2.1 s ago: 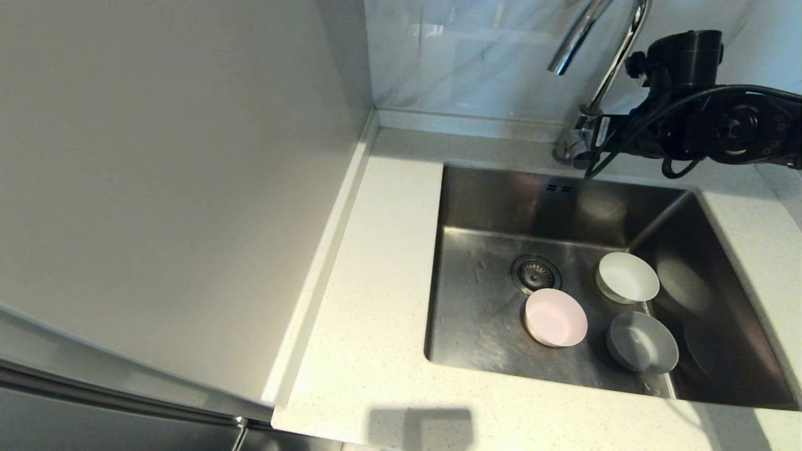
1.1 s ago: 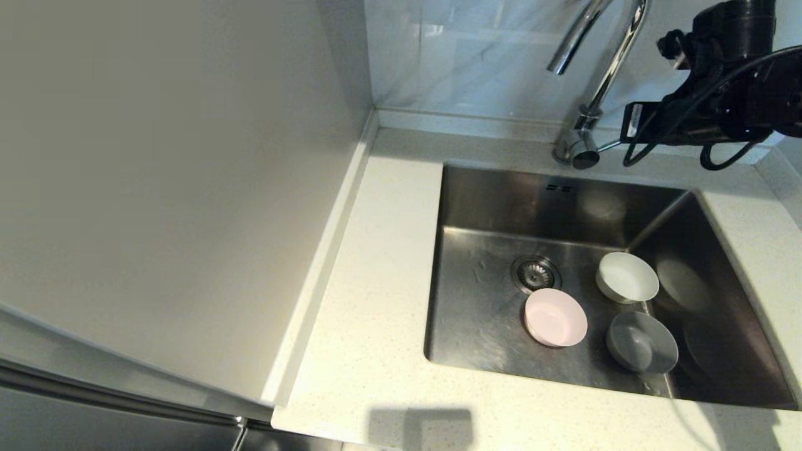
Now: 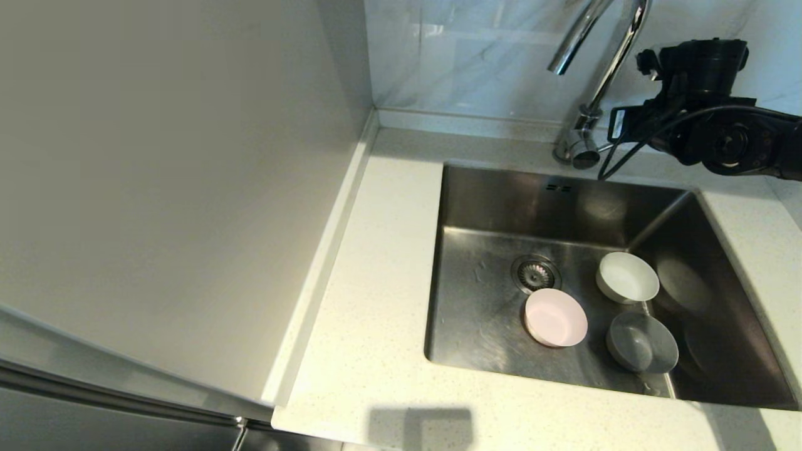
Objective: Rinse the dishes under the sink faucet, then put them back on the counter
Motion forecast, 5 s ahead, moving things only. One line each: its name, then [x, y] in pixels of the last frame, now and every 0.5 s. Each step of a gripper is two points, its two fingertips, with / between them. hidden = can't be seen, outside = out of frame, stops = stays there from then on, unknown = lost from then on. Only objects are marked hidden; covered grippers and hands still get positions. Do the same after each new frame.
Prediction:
robot's right gripper: [628, 121]/[629, 121] [633, 146]/[635, 145] [659, 156]/[660, 155] [737, 135]/[739, 135] [800, 261]/outside outside outside outside stops

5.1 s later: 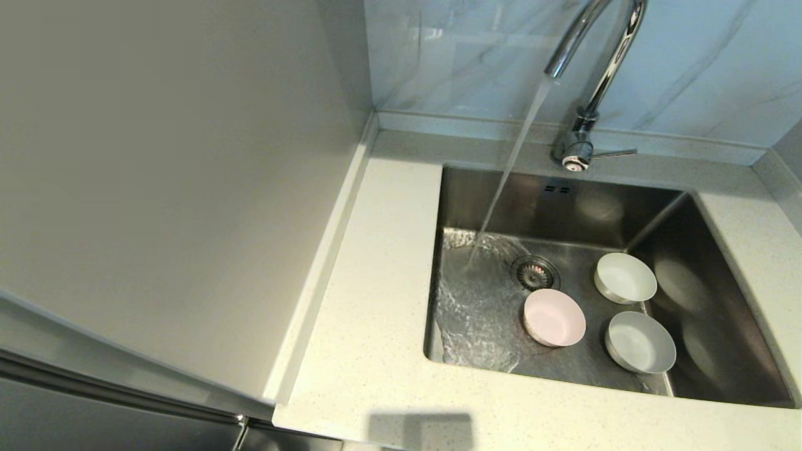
robot's right gripper: outside outside outside outside outside outside outside outside [750, 253]/[752, 254] [676, 184]/[677, 185] [643, 171]/[644, 172]

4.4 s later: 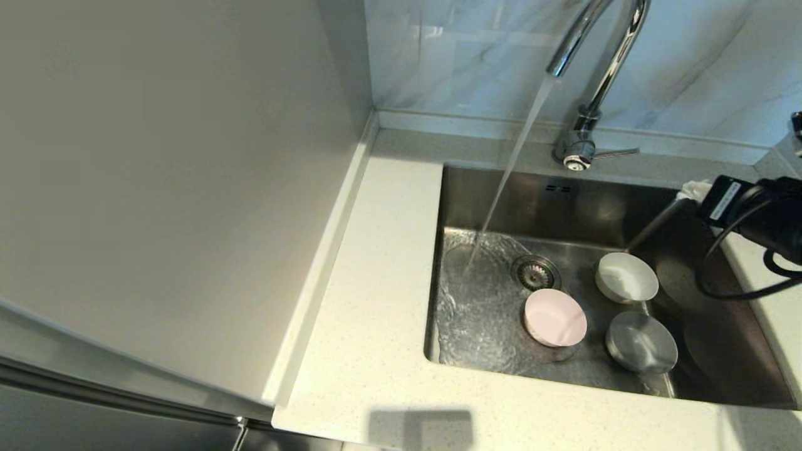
robot's right gripper: [687, 193]/[689, 194] [647, 173]/[648, 173] [633, 165]/[634, 166] [629, 157]/[630, 157] [626, 148]/[628, 148] [623, 145]/[624, 145] [645, 160]/[646, 161] [707, 247]/[709, 248] [756, 349]/[758, 350] [738, 349]/[740, 348] [715, 355]/[742, 348]

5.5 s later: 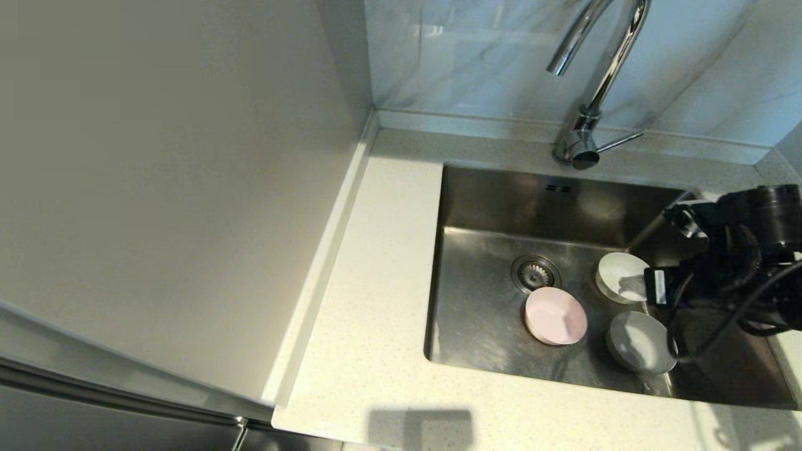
white bowl: [627, 278] [627, 278] [627, 278] [627, 278] [627, 278] [627, 278] [628, 278] [639, 285] [648, 276] [646, 256] [670, 227]
robot's right gripper: [626, 286]/[675, 284] [613, 277]/[671, 272] [607, 282]/[665, 276] [598, 277]/[655, 277] [581, 269]/[633, 271] [588, 273]/[638, 277] [598, 279]/[634, 281] [613, 287]/[614, 287] [616, 275]/[617, 275] [607, 254]/[608, 254] [624, 210]/[625, 210]

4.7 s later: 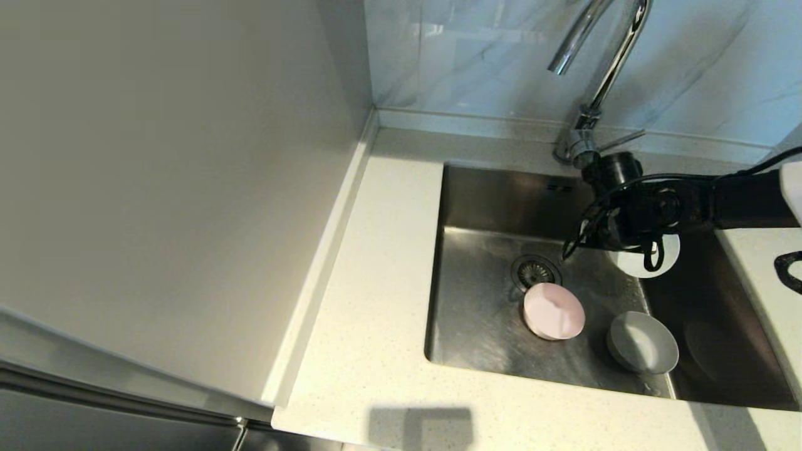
white bowl: [644, 249] [683, 215] [721, 181] [758, 150] [766, 169] [758, 180] [755, 186] stops
robot's right gripper: [608, 243]/[610, 243] [636, 194]/[638, 194] [695, 150]/[697, 150] [722, 156]/[723, 156] [727, 176]/[728, 175] [724, 186]/[726, 186] [726, 194]/[727, 193] [708, 202]/[743, 192] [701, 197]/[757, 181] [657, 243]/[714, 226] [618, 275]/[671, 260]

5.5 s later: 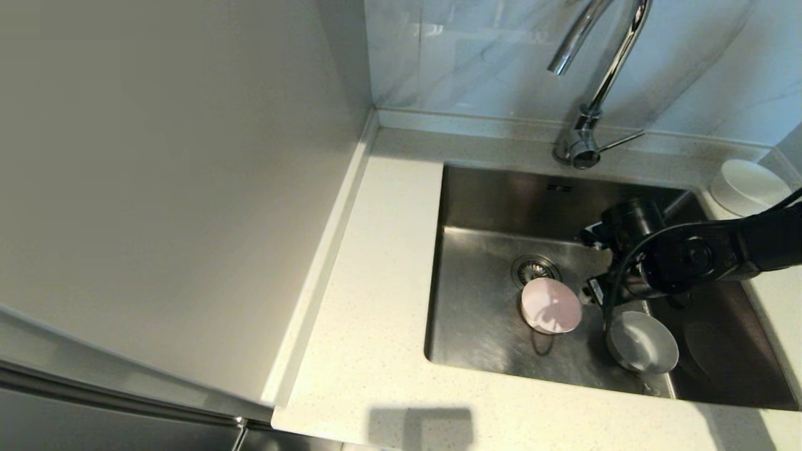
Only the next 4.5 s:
pink bowl: [551, 307] [551, 307] [551, 307] [551, 303] [548, 289] [561, 277] stops
robot's right gripper: [586, 300]/[636, 283] [562, 308]/[607, 292] [556, 316]/[598, 302] [571, 304]/[577, 302] [576, 290]/[577, 289] [589, 247]/[590, 247] [606, 243]/[607, 243] [584, 259]/[613, 249] [558, 281]/[596, 266] [536, 295]/[575, 277]

